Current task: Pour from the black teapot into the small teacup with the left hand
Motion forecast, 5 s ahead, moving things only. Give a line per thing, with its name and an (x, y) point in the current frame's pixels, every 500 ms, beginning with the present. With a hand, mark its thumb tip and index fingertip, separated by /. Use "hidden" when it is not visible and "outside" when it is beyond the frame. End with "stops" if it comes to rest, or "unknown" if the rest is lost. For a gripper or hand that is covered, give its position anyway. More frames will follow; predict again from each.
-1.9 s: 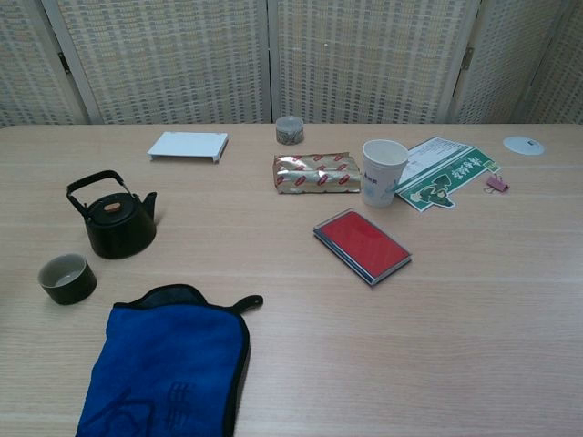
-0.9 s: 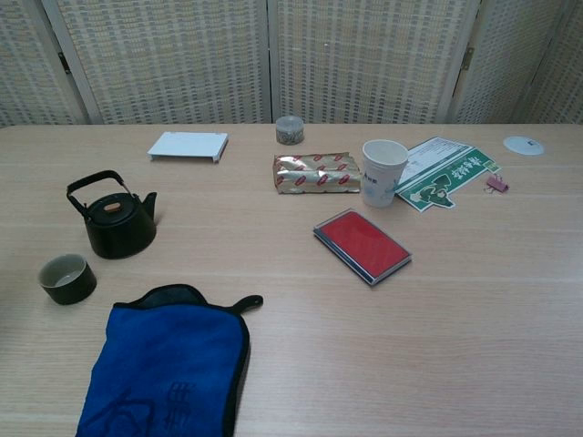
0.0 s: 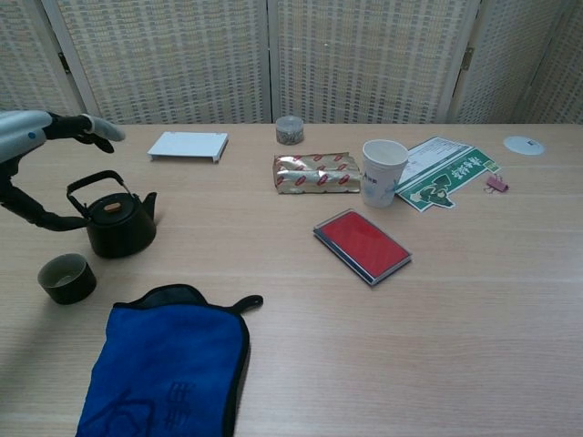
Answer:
black teapot: (117, 218) (117, 218) (117, 218) (117, 218) (115, 213) (113, 201) (111, 187) stops
left robot hand: (87, 221)/(123, 137) (107, 230)/(140, 149) (121, 235)/(155, 156) (113, 232)/(160, 157) (103, 228)/(151, 157) (97, 216)/(138, 147) (90, 203)/(119, 135) (107, 173)/(117, 123) (132, 130)/(117, 118) (138, 133)/(117, 131) (141, 147)/(117, 145)

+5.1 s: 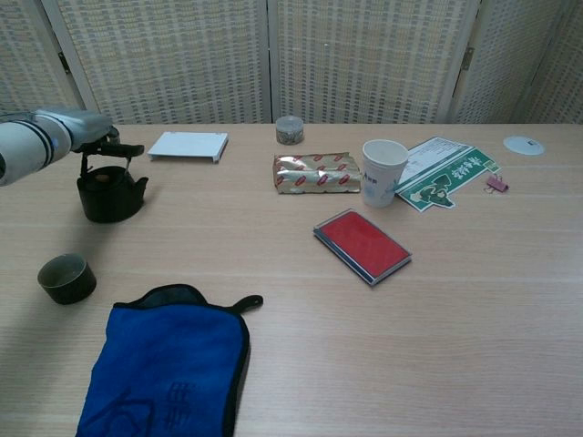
black teapot: (111, 188) (110, 192) (108, 193) (100, 201) (100, 201) (100, 201) (100, 201) (100, 201) (99, 202) (94, 206) (96, 208)
left robot hand: (142, 149)/(117, 147) (147, 143)/(118, 156) (128, 134)/(97, 152) (89, 135)/(66, 156) (93, 145)/(77, 166) (109, 157)/(94, 175) (113, 168)/(94, 185) (113, 178)/(92, 194) (108, 185)/(88, 200) (105, 190)/(83, 208) (112, 198)/(88, 218)

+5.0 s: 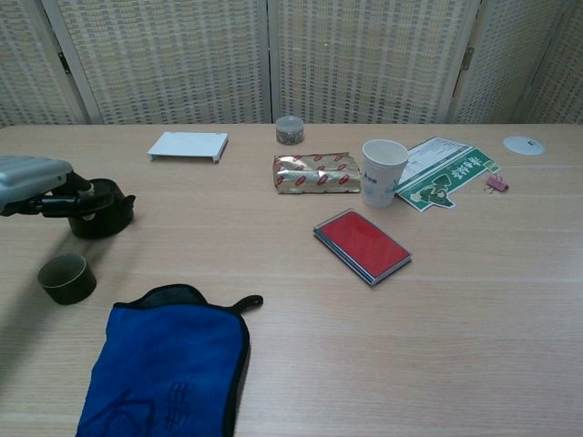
black teapot: (96, 208) (95, 209) (96, 212) (90, 216) (77, 211) (53, 189) (36, 178) (23, 182) (23, 194) (18, 214) (13, 225)
left robot hand: (112, 198)/(88, 218) (108, 208)/(82, 231) (109, 209)/(77, 240) (107, 191)/(54, 223) (105, 166)/(41, 187) (84, 160)/(22, 148) (67, 137)/(6, 126) (54, 128)/(2, 117) (52, 145)/(5, 127) (49, 173)/(5, 150) (51, 193)/(8, 169)

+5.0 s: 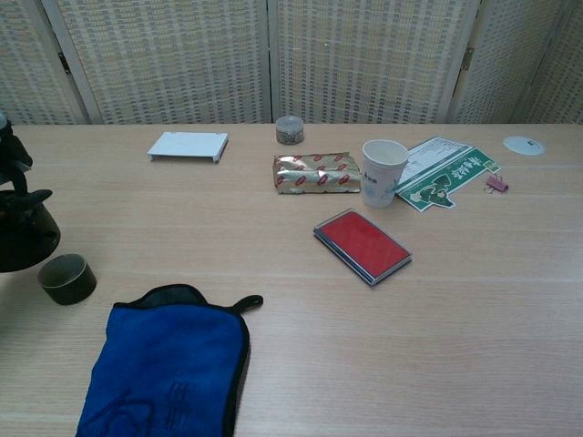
black teapot: (13, 225) (13, 228) (6, 218) (5, 218) (2, 215) (2, 214) (2, 214) (2, 213) (7, 219) (21, 213) (46, 194)
left robot hand: (51, 193)/(8, 169) (56, 201)/(14, 179) (53, 202)/(16, 181) (55, 206)/(18, 184) (51, 205)/(16, 183) (50, 206)/(16, 184) (50, 206)/(15, 184) (49, 205)/(15, 183) (53, 206)/(17, 184) (53, 177)/(9, 157) (67, 132)/(22, 133)

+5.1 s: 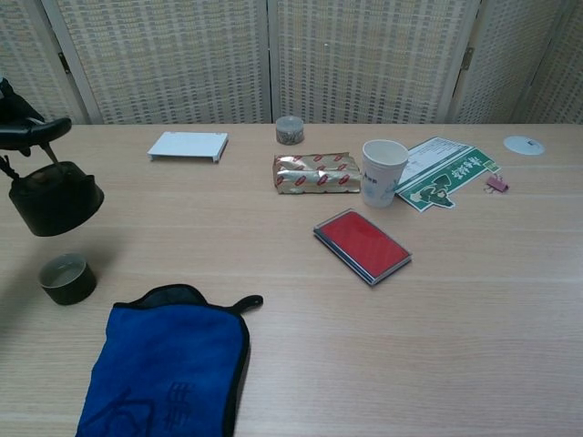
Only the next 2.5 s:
black teapot: (51, 189) (72, 196) (89, 204) (93, 213) stops
left robot hand: (70, 123)/(25, 128) (93, 125)/(41, 151) (111, 142)/(58, 168) (121, 159)/(72, 181) (121, 166)/(87, 188) (109, 149)/(95, 164)

